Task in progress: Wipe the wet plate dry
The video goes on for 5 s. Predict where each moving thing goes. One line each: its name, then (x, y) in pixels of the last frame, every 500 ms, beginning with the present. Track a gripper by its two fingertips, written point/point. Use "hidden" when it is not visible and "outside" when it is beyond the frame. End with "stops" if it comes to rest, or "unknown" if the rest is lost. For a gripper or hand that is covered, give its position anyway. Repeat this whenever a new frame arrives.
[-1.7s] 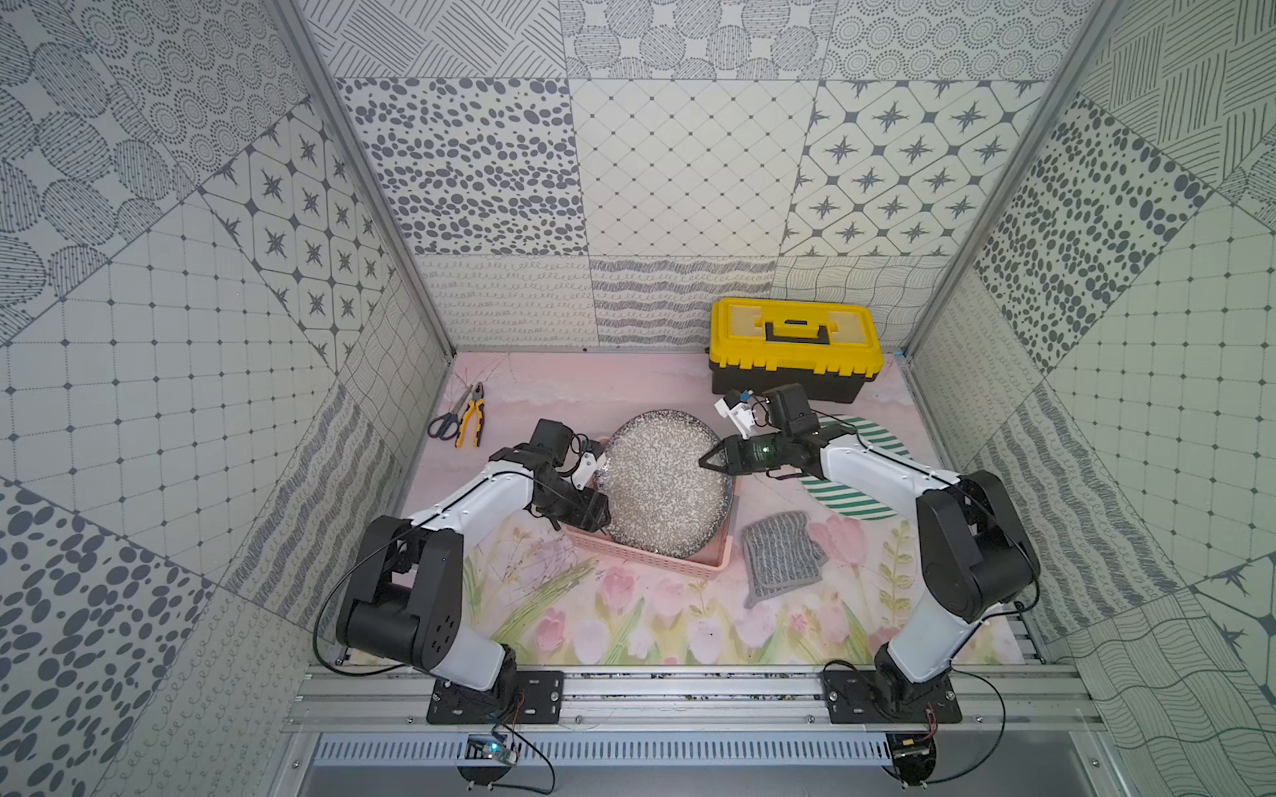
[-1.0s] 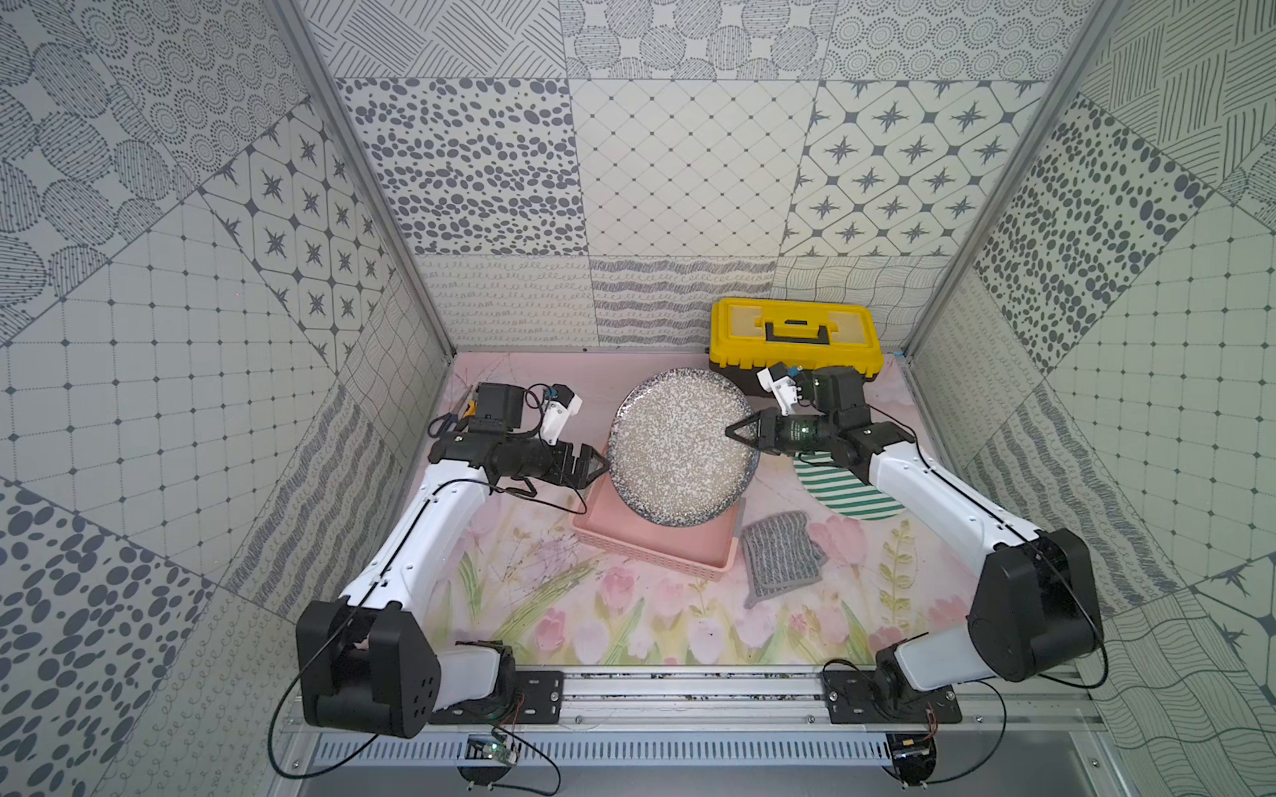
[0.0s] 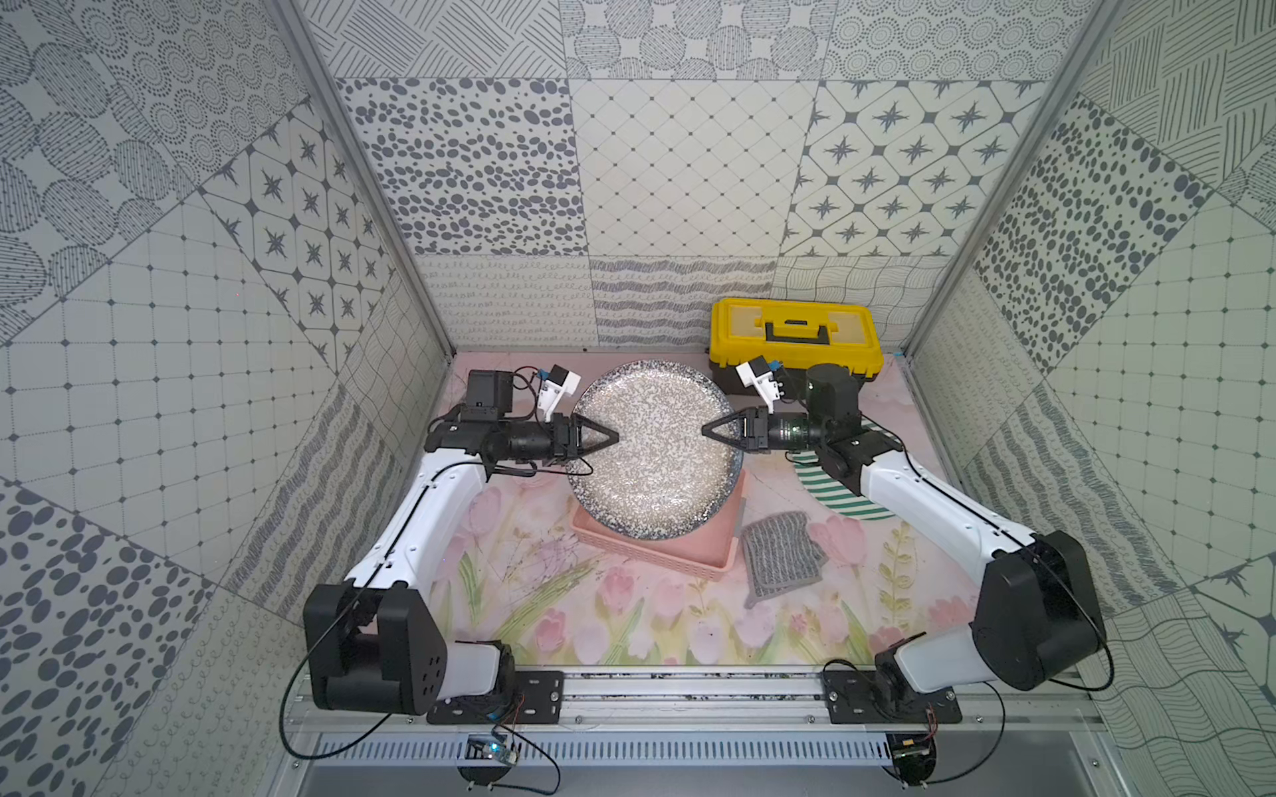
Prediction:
speckled grey plate: (656, 450) (653, 452) (649, 453) (646, 454) (647, 456) (648, 458) (650, 471) (652, 485) (655, 479) (654, 462) (653, 455)
grey striped cloth: (782, 554) (781, 556) (780, 558) (780, 560) (780, 516) (780, 471) (705, 422) (624, 427) (666, 432) (667, 447) (653, 460)
robot's left gripper: (606, 441)/(616, 438) (610, 441)/(613, 440) (600, 444)/(605, 442) (598, 445)/(603, 443) (599, 447)/(603, 445) (599, 449)/(604, 447) (604, 455)/(608, 455) (608, 467)/(612, 467) (612, 463)/(617, 463) (611, 445)/(616, 444) (611, 440)/(616, 439)
robot's right gripper: (702, 430)/(703, 432) (705, 426)/(706, 427) (742, 461)/(768, 472) (764, 546)/(796, 553) (779, 547)/(781, 548) (792, 472)/(797, 472) (702, 404)/(705, 404) (611, 431)/(615, 430) (651, 427)/(654, 427) (692, 439)/(696, 439) (644, 444)/(647, 444)

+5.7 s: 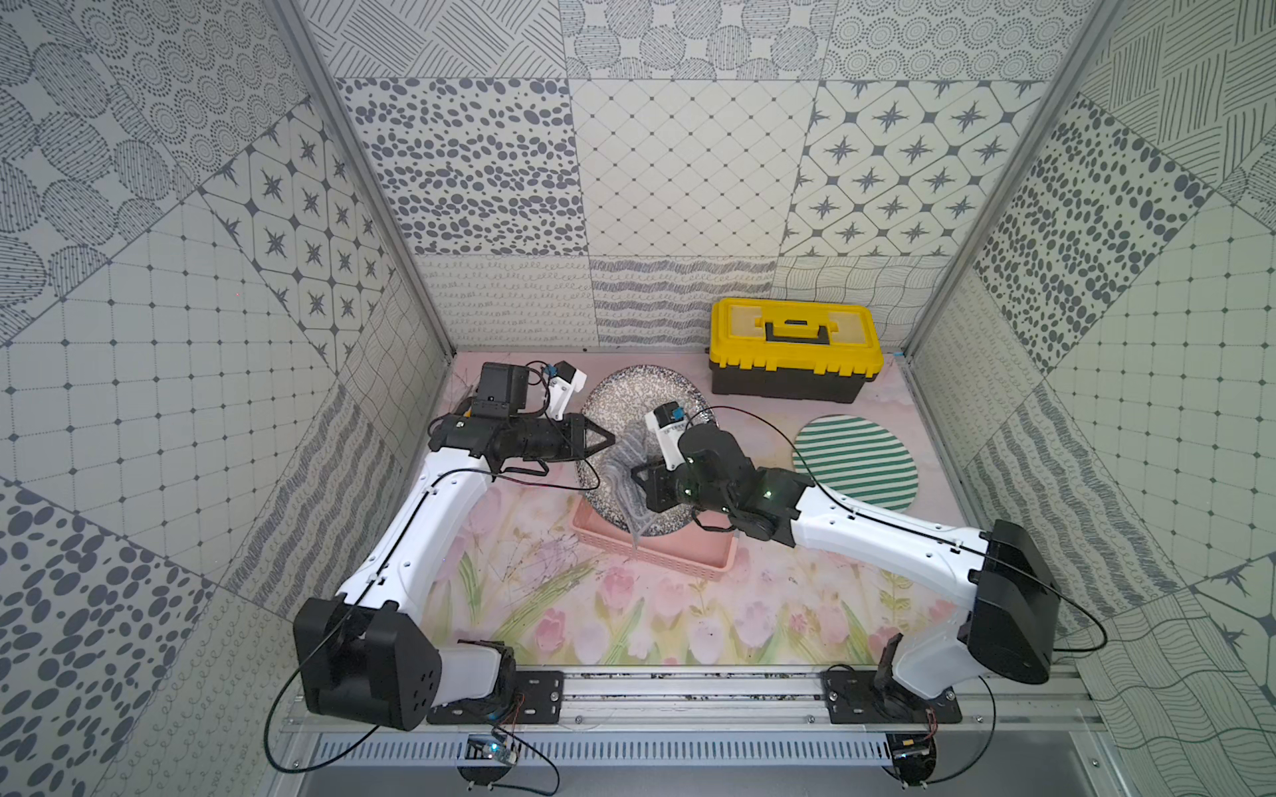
speckled grey plate: (650, 450) (652, 446) (652, 439) (655, 449) (660, 488) (660, 497) (657, 495) (656, 494) (656, 496) (652, 480) (642, 454)
grey striped cloth: (634, 478) (623, 492) (674, 490) (752, 433) (747, 362) (657, 369) (628, 383) (642, 385) (674, 389) (706, 395) (728, 420)
robot's left gripper: (606, 437)/(612, 436) (607, 435)/(612, 435) (607, 422)/(613, 422) (609, 432)/(614, 433) (619, 464)/(623, 467) (624, 469)/(628, 473) (620, 466)/(624, 470) (620, 463)/(625, 467) (620, 462)/(625, 466) (613, 449)/(618, 452) (600, 430)/(605, 432)
robot's right gripper: (630, 474)/(633, 473) (595, 485)/(598, 483) (673, 486)/(676, 486) (769, 436)/(772, 437) (749, 358)/(752, 359) (643, 380)/(647, 379) (628, 400)/(631, 399) (648, 403)/(651, 401) (680, 406)/(683, 404) (709, 408)/(712, 407) (722, 425)/(724, 424)

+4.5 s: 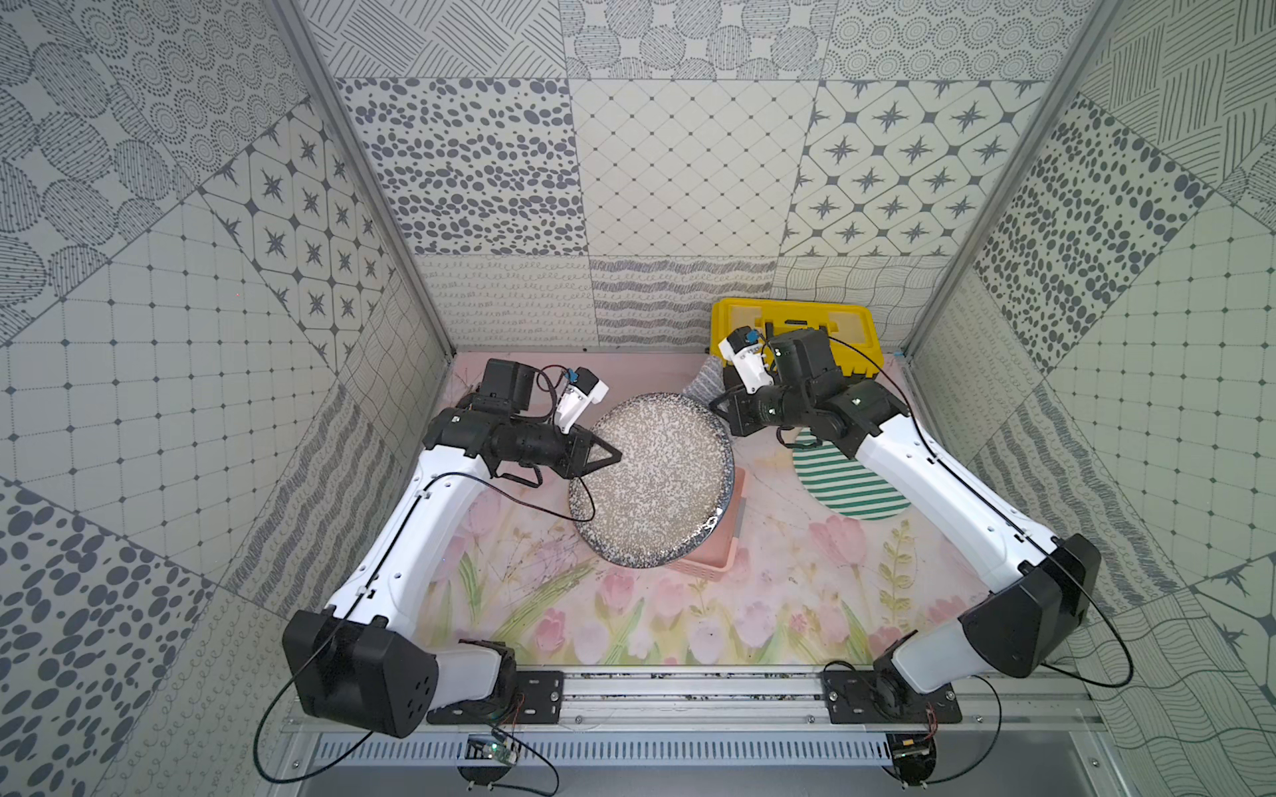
speckled grey plate: (652, 480) (642, 454) (641, 434) (642, 422) (644, 417) (642, 412) (639, 412) stops
grey striped cloth: (706, 395) (728, 420) (723, 449) (718, 471) (714, 482) (701, 495) (682, 506) (651, 510) (619, 503) (589, 490) (596, 474)
robot's left gripper: (613, 449)/(618, 452) (600, 430)/(605, 432) (592, 414)/(597, 415) (592, 404)/(597, 404) stops
robot's right gripper: (709, 408)/(712, 407) (722, 425)/(724, 424) (723, 439)/(726, 438) (717, 457)/(719, 456) (714, 462)/(716, 461) (700, 476)/(702, 475) (681, 494)/(683, 492) (656, 505)/(658, 502) (631, 499)/(634, 496) (599, 488)/(602, 485) (560, 454)/(564, 451)

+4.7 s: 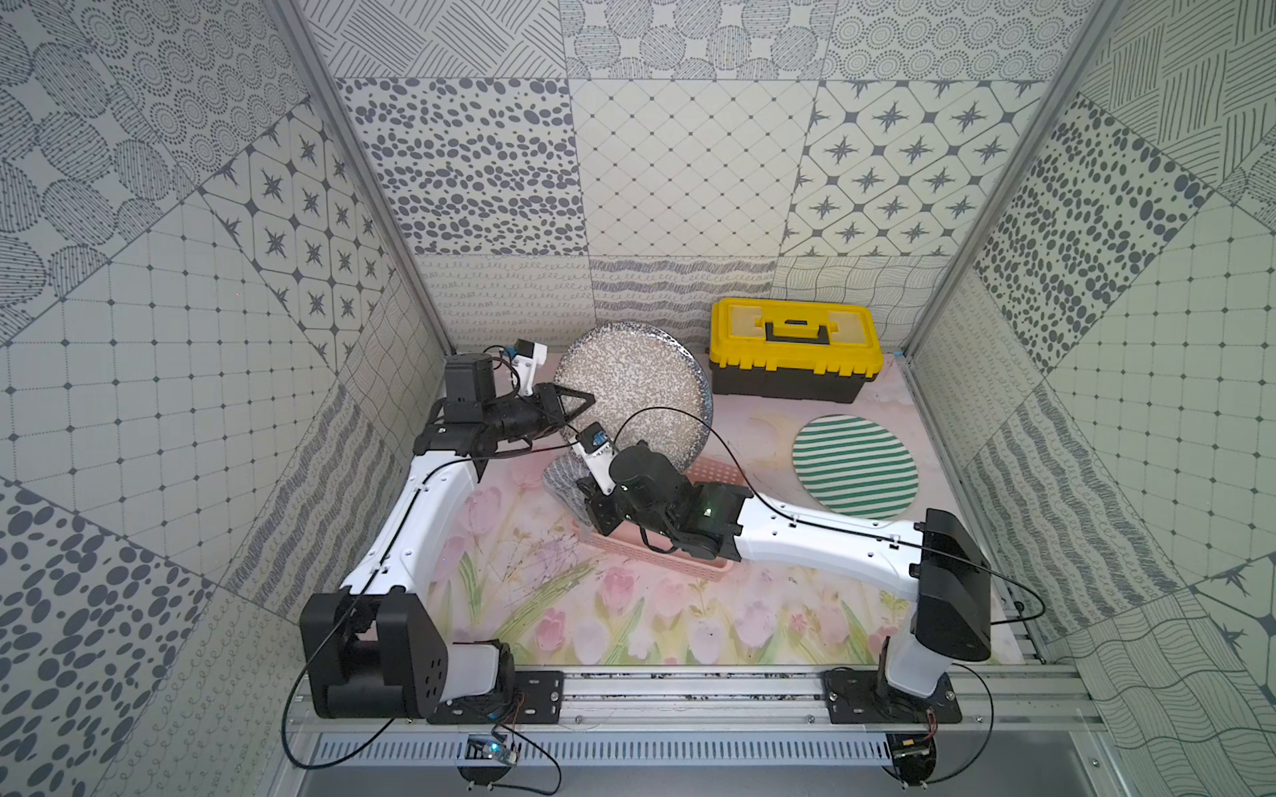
speckled grey plate: (632, 402) (635, 403) (637, 404) (639, 409) (639, 416) (642, 424) (651, 442) (664, 448) (701, 444) (739, 440) (781, 443)
grey striped cloth: (576, 484) (609, 467) (641, 450) (688, 479) (739, 521) (780, 553) stops
robot's left gripper: (586, 402)/(590, 399) (589, 406)/(593, 404) (591, 402)/(595, 400) (590, 395)/(594, 393) (591, 406)/(595, 404) (591, 412)/(596, 411) (603, 426)/(606, 426) (613, 433)/(616, 432) (610, 430)/(622, 427) (590, 420)/(615, 420) (584, 428)/(612, 430)
robot's right gripper: (581, 477)/(584, 475) (558, 452)/(561, 449) (628, 439)/(632, 437) (772, 484)/(776, 485) (778, 539)/(796, 543) (762, 482)/(801, 492) (719, 446)/(733, 452) (709, 428)/(710, 428) (711, 423)/(713, 425) (757, 426)/(759, 430) (836, 446)/(837, 452)

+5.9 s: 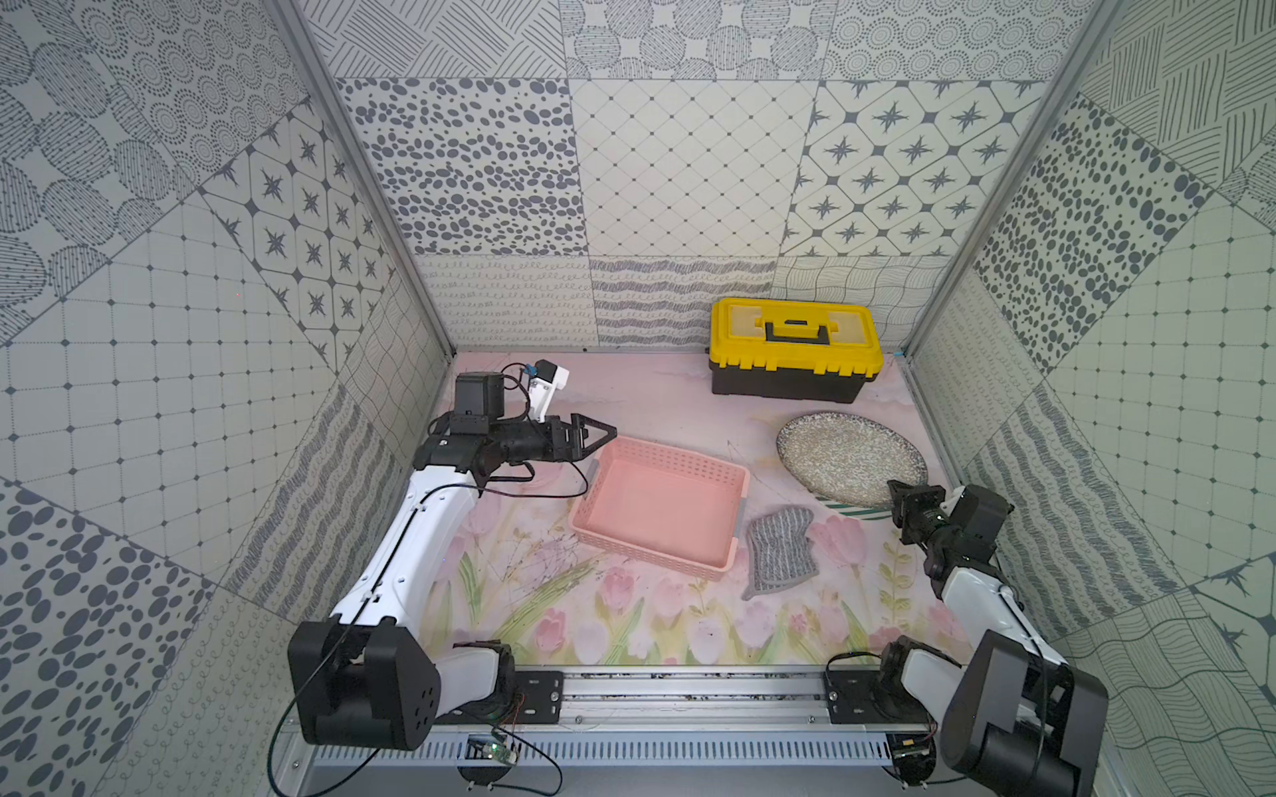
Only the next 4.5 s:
robot's left gripper: (584, 430)/(612, 431) (584, 426)/(612, 428) (585, 427)/(613, 429) (585, 428)/(613, 430) (584, 428)/(612, 429) (570, 424)/(601, 428) (532, 461)/(574, 464) (524, 480)/(566, 481) (531, 473)/(573, 476) (529, 464)/(572, 466)
robot's right gripper: (892, 480)/(892, 487) (891, 482)/(891, 489) (892, 477)/(892, 484) (888, 489)/(890, 501) (888, 491)/(896, 522) (911, 480)/(926, 526) (832, 440)/(868, 465) (796, 429)/(843, 436) (809, 439)/(859, 444) (821, 451)/(867, 455)

